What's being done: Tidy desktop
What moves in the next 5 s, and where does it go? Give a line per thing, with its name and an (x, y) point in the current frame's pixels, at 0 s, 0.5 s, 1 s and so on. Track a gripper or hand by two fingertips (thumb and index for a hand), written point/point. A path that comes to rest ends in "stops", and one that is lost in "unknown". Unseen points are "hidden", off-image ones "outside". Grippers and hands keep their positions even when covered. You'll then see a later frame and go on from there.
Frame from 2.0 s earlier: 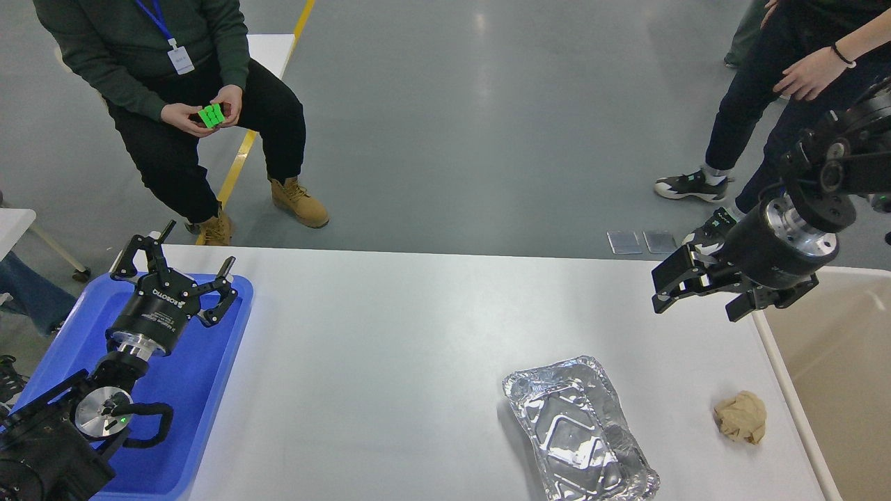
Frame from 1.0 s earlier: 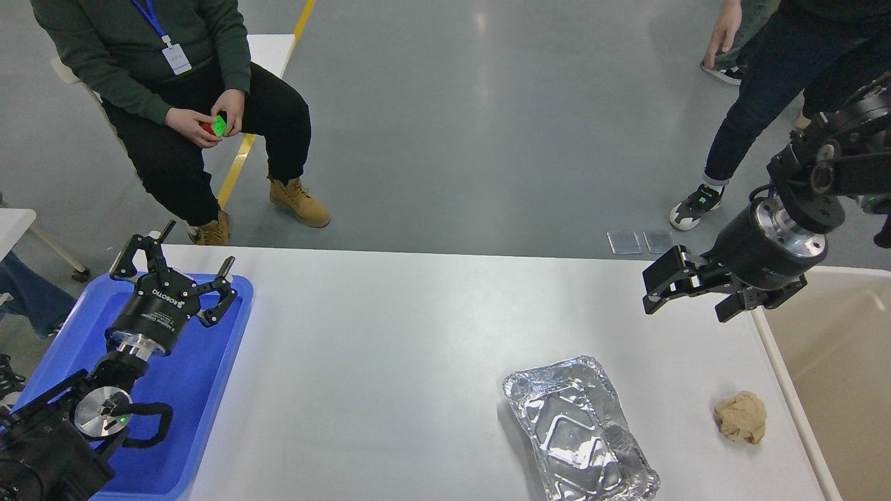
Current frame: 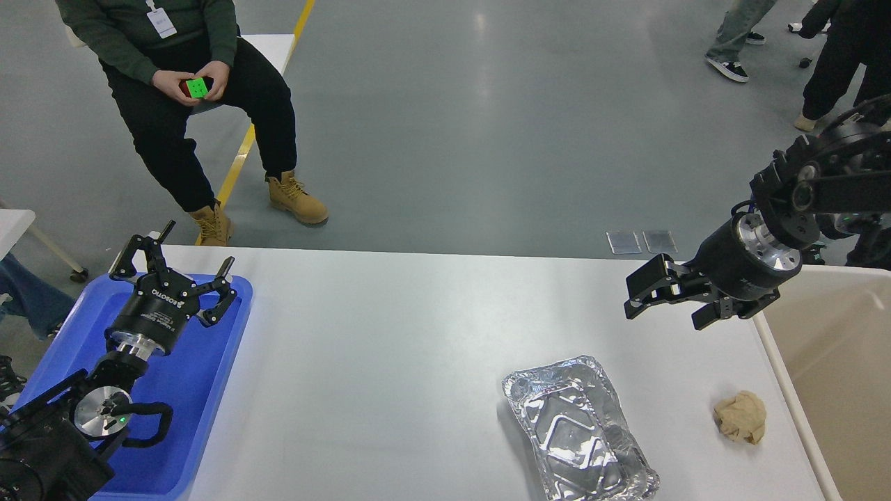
aluminum foil tray: (579, 433) (579, 433) (579, 433) (579, 433) (579, 433) (582, 433) (591, 419) (614, 373) (634, 312) (661, 252) (716, 207)
green puzzle cube: (196, 88) (189, 74) (191, 81) (195, 91) (204, 112) (211, 125) (220, 128) (213, 117) (209, 105) stops
hand of seated person on the left: (192, 77)/(196, 102) (183, 64)/(189, 86) (183, 71)/(191, 94) (186, 81)/(196, 105) (195, 103)/(205, 126) (203, 116)/(213, 140) (211, 120)/(220, 142) (206, 108)/(213, 130) (199, 95)/(209, 117) stops
hand of seated person on the right: (199, 74)/(210, 96) (191, 61)/(202, 84) (192, 68)/(204, 90) (197, 79)/(207, 100) (206, 100)/(216, 121) (211, 112)/(224, 133) (222, 115)/(232, 138) (216, 106)/(226, 127) (211, 92)/(221, 113) stops
robot's right gripper: (619, 299)/(679, 310) (614, 334)/(669, 338) (598, 384)/(648, 377) (597, 410)/(646, 402) (596, 423)/(627, 417) (606, 429)/(606, 429) (611, 410)/(611, 410) (637, 368)/(637, 368) (656, 309)/(656, 309) (671, 259)/(671, 259) (701, 223)/(701, 223)

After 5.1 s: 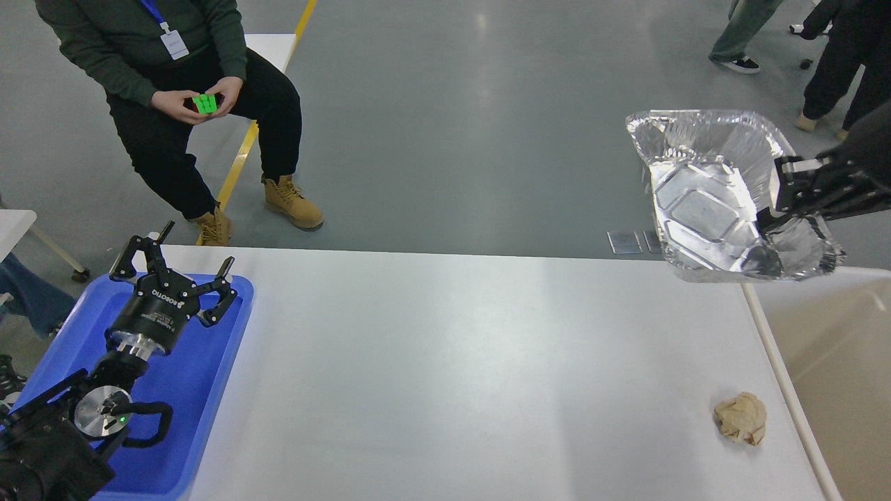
aluminum foil tray: (728, 196) (841, 191) hidden (880, 342) (860, 377) (842, 403) (823, 437) stops
green puzzle cube: (205, 104) (210, 115) (217, 127) (223, 122) (217, 119) (212, 109) (208, 104) (206, 98) (206, 89) (208, 81) (212, 84)
hand of seated person on the left: (196, 93)/(205, 117) (203, 105)/(209, 129) (210, 117)/(217, 140) (216, 114)/(224, 136) (212, 109)/(218, 130) (206, 99)/(211, 122) (201, 94)/(207, 117) (200, 87)/(204, 112) (197, 78)/(204, 102) (200, 70)/(208, 93) (204, 73)/(212, 95)
hand of seated person on the right: (207, 92)/(217, 113) (211, 103)/(221, 124) (217, 113)/(230, 134) (223, 111)/(236, 132) (219, 106)/(230, 127) (213, 96)/(223, 117) (210, 92)/(220, 113) (208, 86)/(218, 108) (207, 76)/(216, 99) (208, 67)/(218, 91) (213, 71)/(221, 94)
robot's right gripper: (732, 214)/(732, 214) outside outside outside outside outside outside outside (821, 97)/(857, 141) (667, 137)/(717, 162) (627, 230)/(683, 246)

